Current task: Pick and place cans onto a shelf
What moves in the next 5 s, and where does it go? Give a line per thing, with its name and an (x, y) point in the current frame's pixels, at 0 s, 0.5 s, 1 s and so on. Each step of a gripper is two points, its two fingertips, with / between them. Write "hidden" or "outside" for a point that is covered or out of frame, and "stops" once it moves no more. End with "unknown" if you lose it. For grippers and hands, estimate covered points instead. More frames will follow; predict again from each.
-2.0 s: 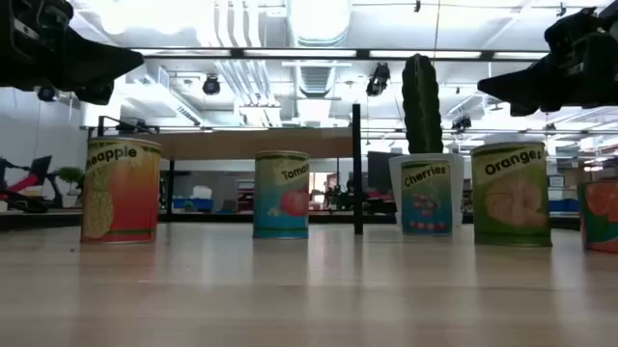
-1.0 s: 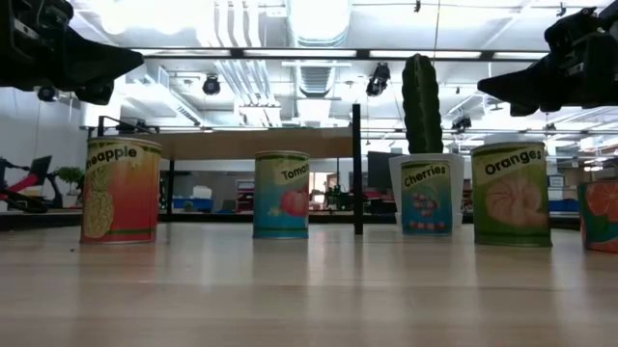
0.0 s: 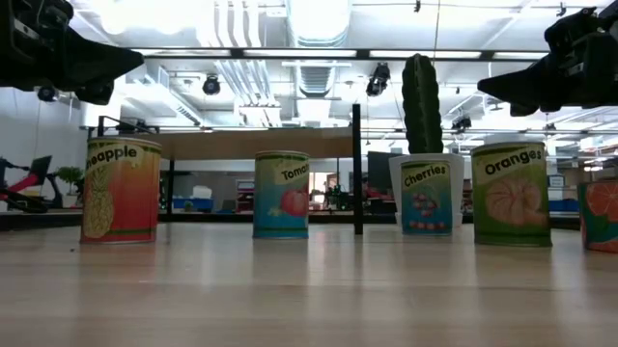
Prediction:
robot's left gripper: (140, 58)/(140, 58) (140, 58)/(140, 58) outside outside outside outside outside outside stops
robot's right gripper: (475, 105)/(475, 105) (475, 105)/(475, 105) (474, 64)/(474, 64) (476, 46)/(476, 46) (457, 58)/(457, 58) (414, 63)/(414, 63) (379, 87)/(379, 87) (425, 122)/(425, 122) (431, 132)/(430, 133) (429, 151)/(428, 156) (427, 158)/(428, 160)

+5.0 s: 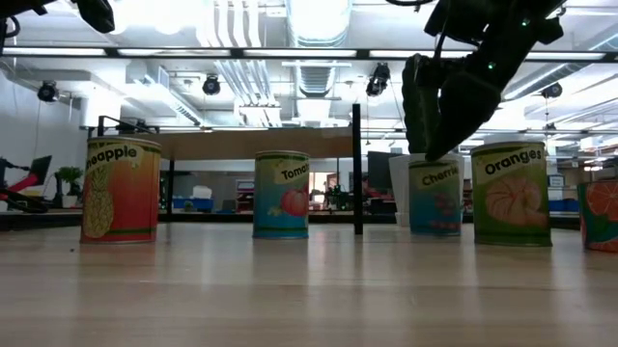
blue cherries can: (436, 198) (435, 198) (435, 198) (415, 130) (368, 40) (305, 65) (264, 89) (262, 104) (263, 104) (263, 104) (225, 101)
robot's right gripper: (427, 158)/(428, 160) (437, 168)/(436, 169) (438, 179)/(438, 179) (416, 105)/(422, 115) (365, 18)/(378, 41) (280, 32)/(300, 49) (260, 78)/(281, 87) (256, 88)/(279, 97) (274, 49)/(295, 62) (298, 95)/(299, 96) (246, 84)/(246, 84)

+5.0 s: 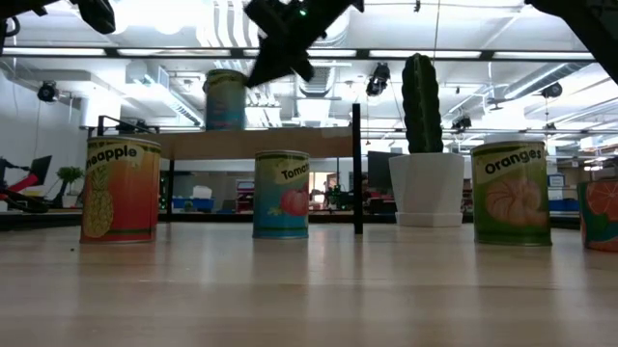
blue cherries can: (225, 101) (211, 101) (191, 105) (185, 105) (171, 105) (161, 104) stops
robot's left gripper: outside outside outside outside outside outside outside (171, 18)/(171, 18) (185, 62)/(185, 62) (184, 71)/(184, 71) (180, 85)/(180, 85)
robot's right gripper: (246, 84)/(246, 84) (245, 94)/(245, 94) (230, 95)/(230, 95) (208, 107)/(208, 107) (194, 85)/(194, 85) (230, 64)/(230, 64) (308, 30)/(308, 30) (362, 16)/(362, 16) (374, 14)/(374, 14) stops

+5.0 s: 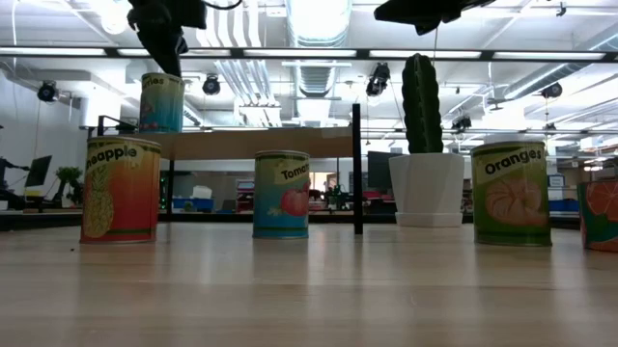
robot's left gripper: (180, 85)/(180, 85) (175, 92)/(175, 92) (165, 84)/(165, 84) (150, 78)/(150, 78) (150, 83)/(150, 83) (155, 75)/(155, 75) outside (135, 25)/(135, 25) (115, 98)/(115, 88) (106, 137)/(130, 129) (118, 144)/(142, 132)

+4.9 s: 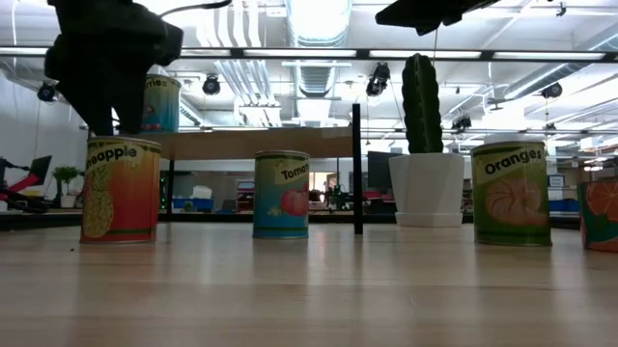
red and yellow pineapple can: (121, 190) (121, 190) (123, 190) (126, 190) (142, 161) (202, 63) (232, 36) (224, 63) (209, 85) (194, 108) (191, 107)
robot's left gripper: (113, 144)/(137, 135) (116, 157)/(142, 147) (123, 156)/(144, 147) (123, 169)/(150, 164) (140, 153)/(155, 145) (220, 10)/outside (228, 23)/(242, 8) (212, 63)/(226, 61) (195, 91)/(210, 88) (186, 101)/(200, 97) (183, 98)/(199, 94)

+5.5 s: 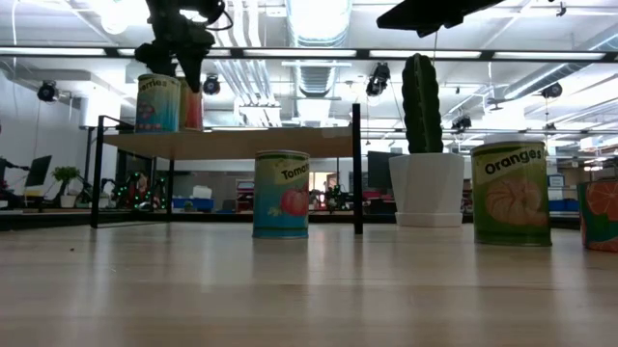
robot's left gripper: (177, 96)/(195, 91) (175, 107)/(193, 103) (174, 108)/(193, 104) (174, 108)/(193, 104) (174, 110)/(194, 106) (174, 110)/(194, 106) (174, 110)/(194, 105) (170, 105)/(191, 99) (182, 74)/(196, 67) (222, 10)/(222, 9) outside

